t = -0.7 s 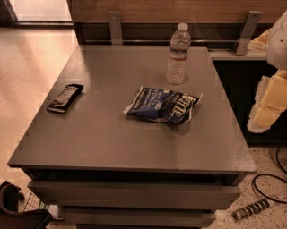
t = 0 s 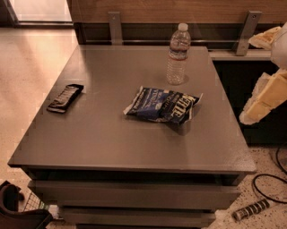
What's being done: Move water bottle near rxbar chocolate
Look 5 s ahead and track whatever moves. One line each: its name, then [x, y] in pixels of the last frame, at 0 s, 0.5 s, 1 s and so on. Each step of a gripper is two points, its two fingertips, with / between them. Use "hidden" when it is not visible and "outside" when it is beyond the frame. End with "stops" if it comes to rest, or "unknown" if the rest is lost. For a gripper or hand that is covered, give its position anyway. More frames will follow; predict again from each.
clear plastic water bottle: [178, 56] [178, 56] [178, 56] [178, 56] [178, 56] [178, 56] [178, 56] [178, 56] [178, 55] [177, 54] [174, 51]
robot gripper: [243, 120]/[250, 41] [228, 108]/[242, 41] [212, 97]/[234, 40] [201, 89]/[230, 39] [198, 76]/[229, 34] [191, 64]/[224, 31] [181, 63]/[212, 35] [171, 61]/[195, 40] [166, 57]/[180, 42] [165, 54]/[172, 45] [163, 50]/[168, 41]

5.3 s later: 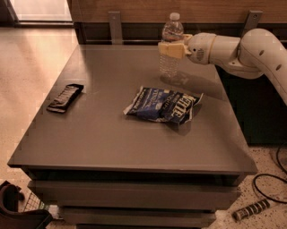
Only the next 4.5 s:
clear plastic water bottle: [171, 47] [159, 35] [140, 34] [115, 48] [94, 59] [85, 65] [83, 72] stops
robot gripper: [160, 47]/[165, 38] [147, 36]/[153, 27] [126, 34]/[133, 25] [100, 50]/[106, 38] [79, 63]/[85, 50] [71, 69]/[76, 55] [68, 75]/[74, 61] [68, 75]/[74, 61] [68, 75]/[74, 61] [68, 77]/[74, 60]

